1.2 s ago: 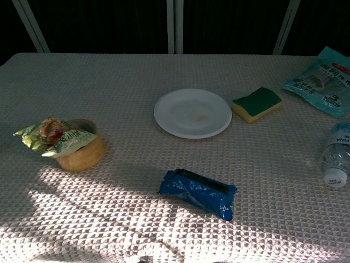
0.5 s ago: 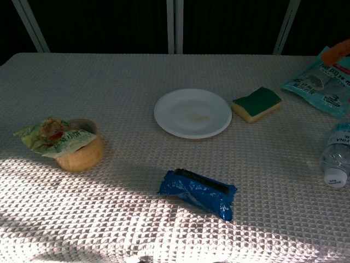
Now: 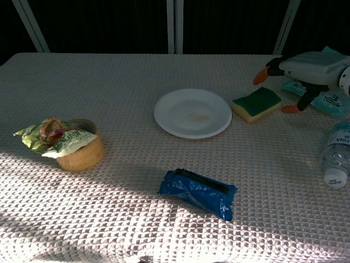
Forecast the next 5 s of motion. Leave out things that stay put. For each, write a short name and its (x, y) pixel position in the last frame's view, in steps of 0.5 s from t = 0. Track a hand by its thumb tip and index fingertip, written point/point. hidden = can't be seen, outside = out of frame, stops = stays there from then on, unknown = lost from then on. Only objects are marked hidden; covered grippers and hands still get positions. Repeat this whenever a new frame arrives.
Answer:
green and yellow sponge: (256, 104) (256, 104) (256, 99) (247, 92) (223, 98) (210, 102) (213, 98) (208, 106) (199, 106) (193, 103) (200, 104)
right robot hand: (282, 110)/(255, 83) (274, 111)/(252, 92) (268, 103)/(251, 90) (258, 92)/(242, 82) (234, 95)/(217, 86) (221, 98)/(205, 90) (225, 95)/(210, 86) (218, 102)/(203, 93) (210, 102)/(194, 94) (204, 99)/(189, 90) (212, 100)/(196, 92)

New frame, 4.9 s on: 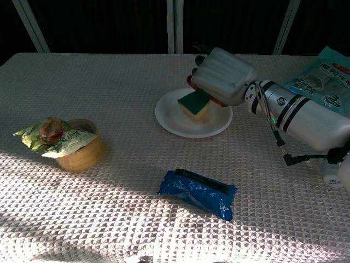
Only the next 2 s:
green and yellow sponge: (199, 101) (207, 109) (228, 107) (265, 99) (272, 104)
right robot hand: (210, 98)/(195, 89) (218, 106)/(203, 98) (238, 107)/(225, 98) (274, 102)/(262, 91) (317, 103)/(298, 51)

